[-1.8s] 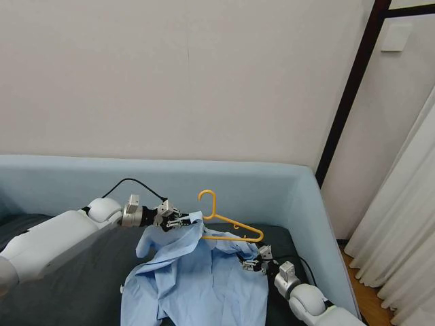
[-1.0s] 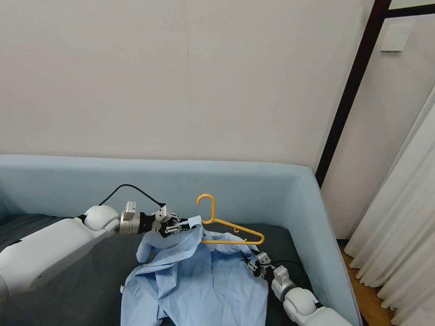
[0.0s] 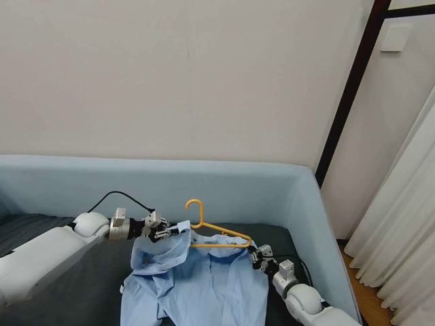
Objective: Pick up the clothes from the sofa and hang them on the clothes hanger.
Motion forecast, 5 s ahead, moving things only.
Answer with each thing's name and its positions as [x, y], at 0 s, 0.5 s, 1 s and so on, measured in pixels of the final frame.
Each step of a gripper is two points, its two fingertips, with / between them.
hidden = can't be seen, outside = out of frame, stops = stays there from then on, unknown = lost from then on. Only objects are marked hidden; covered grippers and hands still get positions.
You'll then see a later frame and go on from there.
light blue shirt: [194, 281] [196, 278] [199, 268] [203, 255] [206, 241] [210, 229] [218, 222] [225, 216] [233, 218] [238, 223] [239, 224]
orange plastic hanger: [200, 232] [196, 230] [190, 223] [196, 213] [206, 188] [215, 170] [225, 163] [235, 156] [245, 161] [251, 167] [252, 170]
robot's left gripper: [185, 227]/[185, 229] [179, 227]/[179, 228] [174, 221]/[174, 223] [180, 210]/[180, 211] [189, 181]/[190, 183] [194, 162]/[195, 164] [205, 147]/[205, 149] [211, 151]/[212, 153] [220, 160]/[221, 162] [229, 167]/[230, 168] [228, 168]/[229, 170]
robot's right gripper: [247, 246]/[247, 246] [259, 225]/[259, 225] [267, 197]/[267, 197] [249, 182]/[249, 182] [227, 222]/[227, 222] [231, 235]/[231, 235] [259, 225]/[248, 232] [285, 185]/[257, 197] [286, 176]/[256, 185] [287, 175]/[266, 184] [275, 180]/[269, 182]

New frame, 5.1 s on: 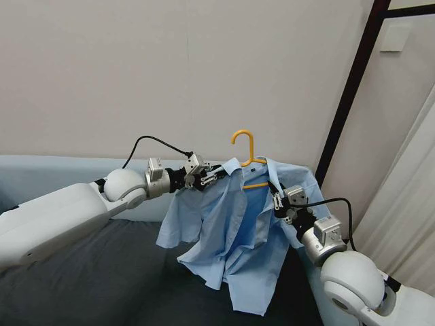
light blue shirt: [239, 224] [241, 220] [243, 216] [238, 211] [234, 213] [241, 224] [251, 233] [257, 235] [261, 236] [271, 228] [287, 222]
orange plastic hanger: [251, 170] [252, 167] [252, 163] [243, 157] [236, 161] [245, 181] [254, 194] [256, 196] [255, 194] [263, 175] [278, 162]
robot's left gripper: [228, 169]/[229, 171] [232, 164]/[233, 166] [229, 160]/[229, 162] [220, 155]/[221, 157] [212, 155]/[212, 157] [222, 179]/[222, 181] [235, 187]/[236, 190] [235, 186]/[235, 188] [229, 177]/[230, 185] [208, 167]/[214, 195] [207, 155]/[228, 180]
robot's right gripper: [273, 181]/[270, 182] [259, 181]/[259, 181] [255, 190]/[254, 191] [267, 194]/[251, 202] [291, 182]/[264, 200] [295, 181]/[276, 205] [296, 190]/[280, 209] [284, 202]/[279, 208] [280, 202]/[279, 204] [286, 186]/[285, 187] [302, 174]/[300, 175]

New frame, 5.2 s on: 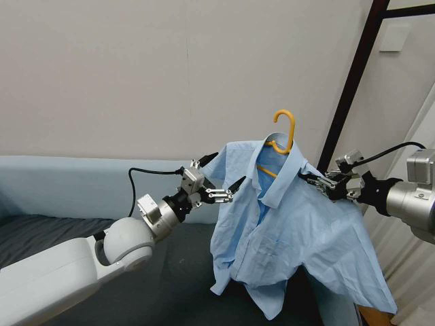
light blue shirt: [293, 223] [294, 223] [289, 225] [292, 225] [293, 223] [287, 221] [298, 209] [328, 179] [317, 177] [339, 151] [358, 132]
orange plastic hanger: [281, 162] [283, 161] [275, 162] [279, 162] [278, 160] [277, 158] [294, 140] [326, 100] [318, 103] [353, 70] [385, 46]
robot's left gripper: [218, 155]/[243, 177] [238, 157]/[259, 172] [245, 166]/[253, 171] [250, 163]/[251, 163] [241, 159]/[243, 161] [218, 186]/[235, 195] [176, 194]/[206, 200] [151, 224]/[183, 227] [149, 236]/[181, 237] [149, 239]/[181, 239] [147, 239]/[179, 239]
robot's right gripper: [304, 173]/[302, 174] [306, 172]/[304, 173] [299, 174]/[297, 175] [302, 175]/[300, 176] [302, 174]/[300, 174] [302, 171]/[300, 171] [319, 152]/[317, 152] [350, 114]/[348, 115] [340, 115]/[338, 115] [376, 68]/[373, 67] [411, 60]/[408, 60]

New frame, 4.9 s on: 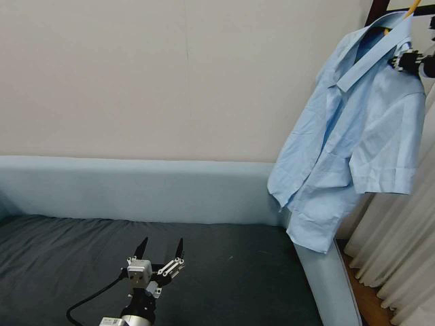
light blue shirt: [355, 130] [370, 137] [366, 129] [362, 126] [358, 124] [355, 122] [352, 126] [349, 130] [350, 130] [353, 130] [355, 129]
orange plastic hanger: [381, 44] [404, 52] [395, 44] [392, 41] [391, 40] [390, 39] [388, 42] [386, 45] stops
robot's left gripper: [147, 239]/[179, 240] [147, 240]/[179, 240] [145, 241]/[177, 240] [138, 241]/[171, 240] [134, 237]/[168, 237] [130, 232]/[164, 233] [129, 231]/[164, 231] [125, 231]/[161, 231] [126, 235]/[160, 234] [128, 242]/[162, 240] [130, 244]/[164, 242]
robot's right gripper: [403, 59]/[400, 58] [425, 66]/[421, 66] [410, 55]/[407, 55] [412, 52]/[409, 53] [398, 40]/[395, 41] [400, 47]/[397, 47] [392, 52]/[389, 52] [383, 54]/[372, 56] [383, 48]/[352, 55] [343, 77]/[311, 82] [340, 166]/[311, 167]

